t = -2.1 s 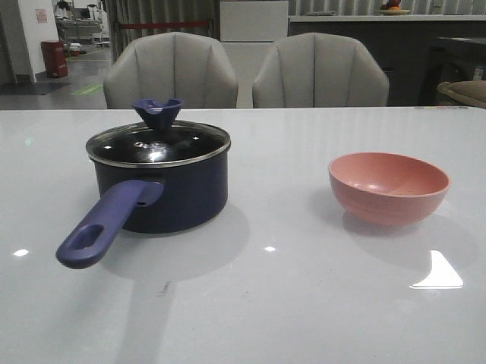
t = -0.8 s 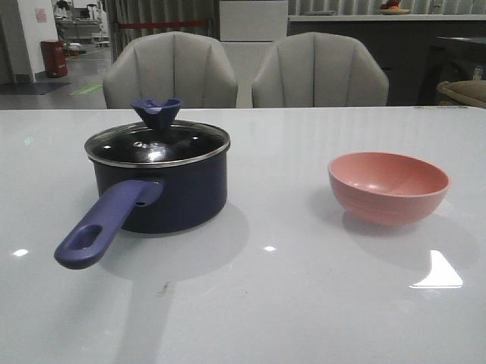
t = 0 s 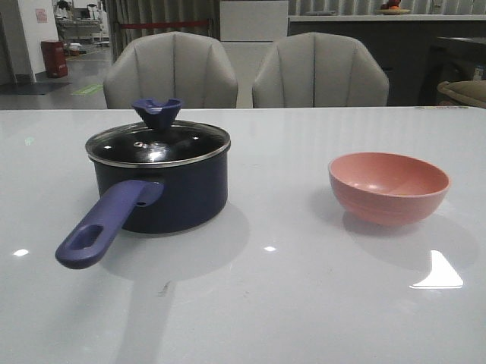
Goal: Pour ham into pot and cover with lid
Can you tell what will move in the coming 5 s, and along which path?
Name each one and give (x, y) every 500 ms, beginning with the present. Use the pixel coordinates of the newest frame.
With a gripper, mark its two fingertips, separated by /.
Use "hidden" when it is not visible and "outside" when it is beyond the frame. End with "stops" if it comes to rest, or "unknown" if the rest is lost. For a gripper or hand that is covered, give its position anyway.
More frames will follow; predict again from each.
glass lid with blue knob: (158, 139) (158, 139) (158, 139) (158, 139) (158, 139) (158, 139) (159, 138) (158, 137) (149, 128) (90, 108) (28, 138)
left gripper: outside outside outside outside (86, 61)/(156, 58) (125, 105)/(189, 104) (129, 122)/(191, 121) (133, 120)/(191, 118) (124, 109)/(183, 109) (61, 85)/(124, 87) outside

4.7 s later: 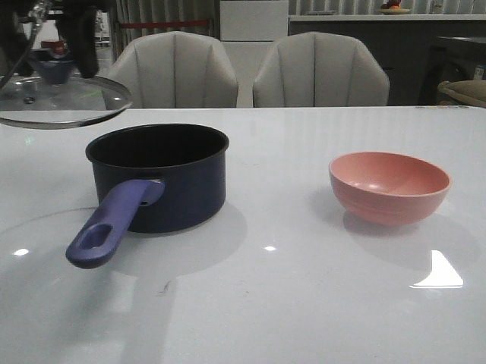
glass lid with blue knob: (56, 98) (10, 164) (2, 203) (2, 219) stops
right gripper: outside outside outside outside outside outside outside outside outside (469, 102)/(484, 112) (433, 156)/(469, 166)

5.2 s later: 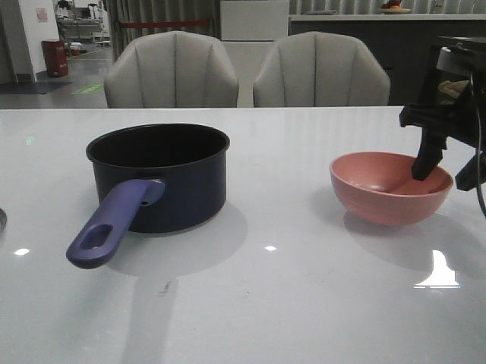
pink bowl: (389, 187) (362, 151) (242, 68) (169, 59) (161, 74) (150, 91) (151, 79) (154, 52) (217, 78) (347, 117) (392, 187)
ham slices: hidden hidden hidden (171, 85) (169, 116) (160, 144) hidden hidden hidden hidden hidden
right gripper: (418, 177)/(462, 187) (396, 149)/(417, 156) (279, 63)/(298, 67) (201, 56)/(221, 58) (173, 78)/(178, 72) (172, 121)/(123, 76) (172, 113)/(125, 69) (157, 60)/(172, 55) (230, 61)/(256, 65) (376, 110)/(400, 109) (424, 182)/(447, 180)

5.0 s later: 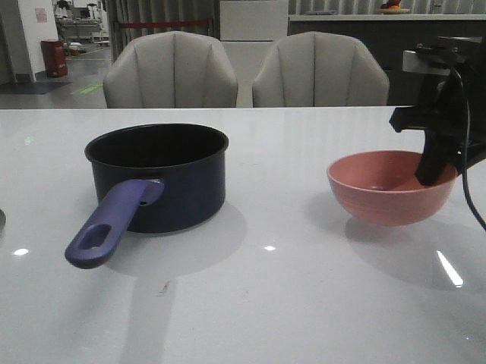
pink bowl: (392, 187) (397, 195) stops
right gripper: (424, 182)/(446, 180) (421, 164)/(461, 163) (444, 58)/(478, 50) outside outside outside outside outside outside outside outside

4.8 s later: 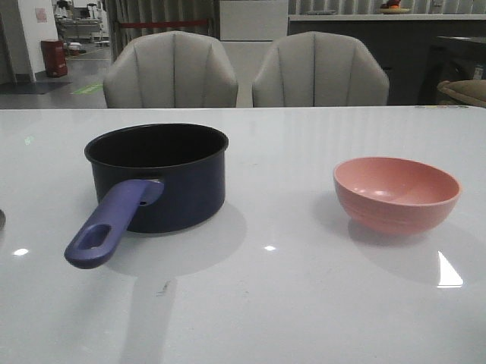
glass lid with blue knob: (2, 219) (2, 219) (2, 214) (5, 147) (68, 125) (141, 116) (151, 116) (153, 128) (154, 138) stops
left gripper: outside outside outside outside outside (113, 102)/(168, 103) (122, 102)/(177, 103) (124, 109)/(185, 110) (123, 105)/(188, 108) (104, 60)/(170, 66) (84, 28)/(153, 33)

